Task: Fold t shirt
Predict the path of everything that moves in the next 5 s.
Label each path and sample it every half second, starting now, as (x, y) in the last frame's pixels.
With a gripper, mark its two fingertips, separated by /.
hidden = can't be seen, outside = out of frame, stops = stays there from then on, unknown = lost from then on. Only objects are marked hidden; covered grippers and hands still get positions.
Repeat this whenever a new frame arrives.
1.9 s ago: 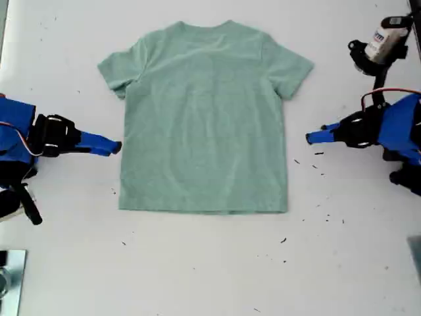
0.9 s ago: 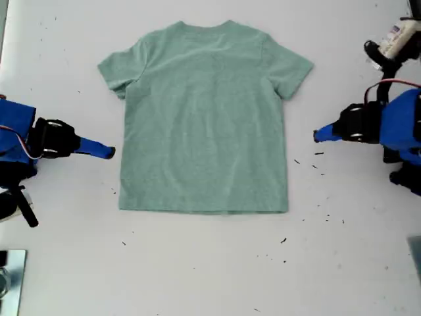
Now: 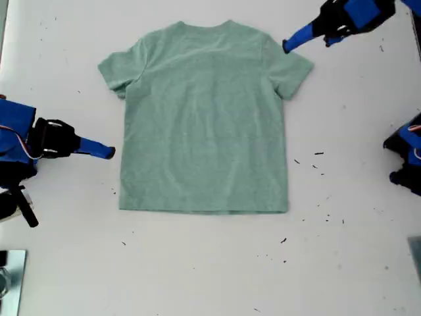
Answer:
green t-shirt: (205, 118) (205, 118) (219, 114) (210, 117) (209, 118) (209, 118) (209, 118) (209, 118) (209, 118) (209, 118) (203, 115)
robot's left gripper: (110, 157)/(110, 157) (110, 157)/(110, 157) (110, 157)/(110, 157) (110, 158)/(110, 158) (110, 159)/(112, 158) (110, 158)/(110, 158) (109, 157)/(109, 157) (112, 77)/(112, 77) (121, 34)/(148, 30) (129, 54)/(154, 51) (136, 59)/(137, 59)
robot's right gripper: (327, 37)/(295, 41) (313, 62)/(293, 65) (309, 56)/(309, 56) (237, 63)/(237, 63) (222, 72)/(203, 75) (297, 102)/(286, 104) (331, 137)/(329, 137) (329, 136)/(327, 136) stops

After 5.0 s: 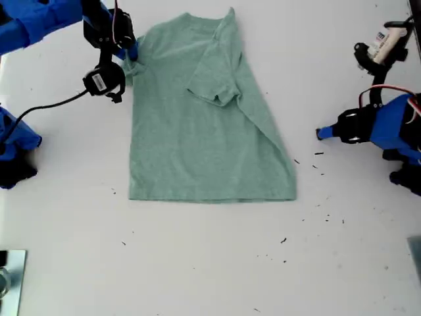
green t-shirt: (203, 115) (205, 115) (212, 123) (212, 123) (212, 123) (212, 123) (214, 123) (216, 124) (213, 125) (207, 124) (205, 123)
robot's left gripper: (136, 59)/(137, 59) (159, 35)/(159, 35) (212, 74)/(220, 76) (154, 26)/(161, 25) (115, 122)/(115, 122) (116, 128)/(116, 128) stops
robot's right gripper: (327, 134)/(325, 134) (327, 134)/(325, 134) (327, 134)/(325, 134) (326, 133)/(324, 134) (327, 137)/(325, 137) (303, 141)/(282, 149) (295, 158)/(283, 164) (296, 151)/(296, 151) (233, 148)/(233, 148) (214, 161)/(195, 169) (275, 138)/(260, 144)

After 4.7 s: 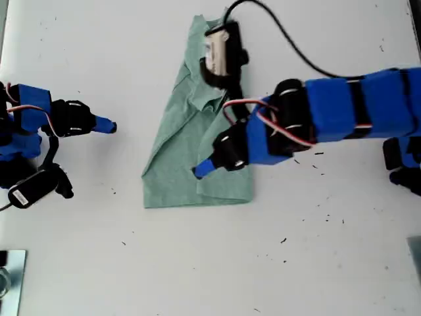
robot's left gripper: (117, 128)/(117, 128) (117, 128)/(117, 128) (116, 144)/(116, 144) (126, 157)/(148, 159) (141, 170)/(162, 173) (135, 158)/(135, 158) (192, 167)/(192, 167) (203, 171)/(226, 182) (131, 144)/(139, 145) (112, 152)/(112, 152) (137, 167)/(162, 171)
robot's right gripper: (224, 155)/(204, 164) (320, 138)/(317, 138) (331, 140)/(328, 141) (329, 140)/(327, 140) (328, 139)/(326, 140) (328, 139)/(326, 140) (328, 139)/(326, 139) (327, 139)/(326, 139) (328, 139)/(326, 139) (328, 139)/(326, 139) (283, 154)/(258, 165)

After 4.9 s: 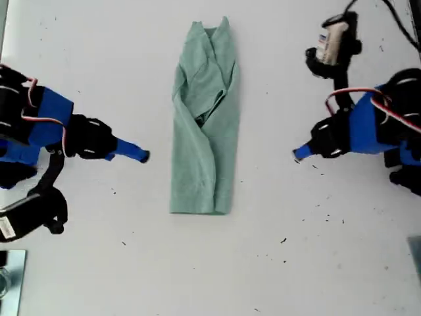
green t-shirt: (205, 120) (205, 120) (205, 120) (203, 129) (200, 142) (196, 133) (194, 104) (199, 86) (205, 72) (212, 58) (214, 58)
robot's left gripper: (121, 159)/(142, 160) (165, 190)/(190, 199) (173, 187)/(196, 195) (183, 187)/(184, 187) (188, 218)/(188, 218) (187, 190)/(188, 190) (182, 120)/(200, 124) (148, 72)/(172, 67) (142, 68)/(164, 62) (147, 78)/(168, 74) (138, 91)/(158, 87)
robot's right gripper: (309, 146)/(299, 150) (239, 179)/(213, 190) (238, 186)/(216, 195) (236, 193)/(234, 193) (229, 212)/(227, 213) (220, 173)/(218, 174) (205, 91)/(204, 91) (248, 47)/(247, 47) (254, 55)/(253, 55) (226, 5)/outside (265, 22)/(243, 13)

